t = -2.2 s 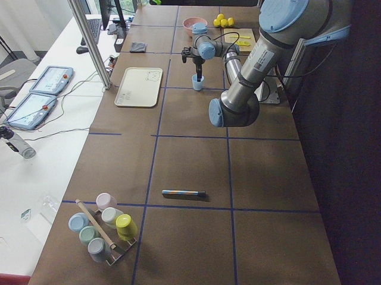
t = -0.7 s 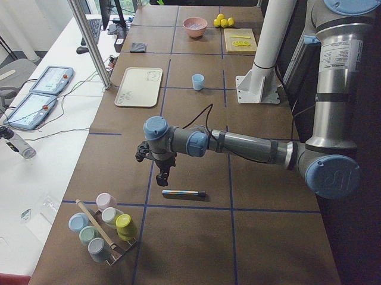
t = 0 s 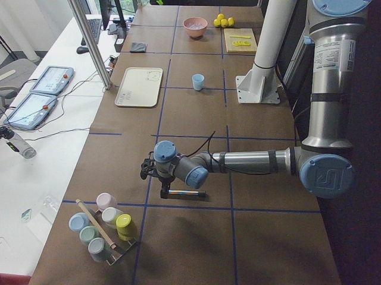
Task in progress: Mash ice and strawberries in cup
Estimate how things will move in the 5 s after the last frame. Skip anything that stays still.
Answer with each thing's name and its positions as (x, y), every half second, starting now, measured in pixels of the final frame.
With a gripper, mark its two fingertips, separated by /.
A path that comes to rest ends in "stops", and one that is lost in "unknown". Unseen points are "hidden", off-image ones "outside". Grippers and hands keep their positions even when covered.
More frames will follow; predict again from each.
steel muddler with black tip: (184, 194) (184, 194) (184, 193) (182, 189) (181, 186) (170, 160) (160, 118) (163, 86) (175, 70) (186, 53) (193, 57)
robot's left gripper: (167, 196)/(171, 179) (171, 202)/(174, 185) (172, 200)/(175, 185) (173, 197)/(175, 188) (172, 190)/(173, 185) (158, 153)/(160, 149) (145, 107)/(149, 104) (153, 74)/(157, 72) (169, 55)/(173, 54) (183, 43)/(188, 43) (189, 49)/(194, 48)

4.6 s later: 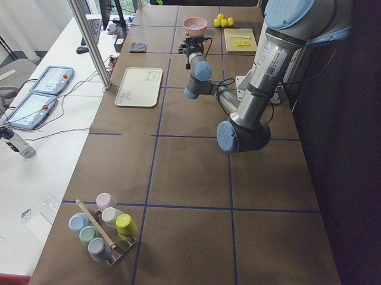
steel muddler with black tip: (188, 52) (194, 58) (197, 62) (198, 65) (199, 67) (196, 63) (193, 57) (189, 55) (186, 92) (182, 128) (181, 156)
robot's left gripper: (184, 43)/(189, 42) (190, 49)/(195, 49) (196, 55)/(200, 54) (197, 60)/(201, 60) (197, 60)/(202, 59) (194, 49)/(199, 49) (190, 37)/(194, 35) (181, 50)/(185, 48) (172, 85)/(175, 83) (167, 127)/(169, 124) (173, 160)/(174, 156)

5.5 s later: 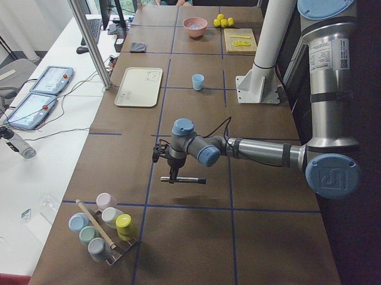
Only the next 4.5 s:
steel muddler with black tip: (183, 180) (181, 184) (179, 187) stops
robot's left gripper: (171, 185)/(172, 180) (170, 190)/(171, 185) (169, 189)/(170, 185) (169, 190)/(171, 177) (170, 188)/(174, 173) (161, 198)/(168, 180) (166, 206)/(170, 184) (173, 211)/(176, 187) (174, 212)/(177, 189) (176, 215)/(179, 192)

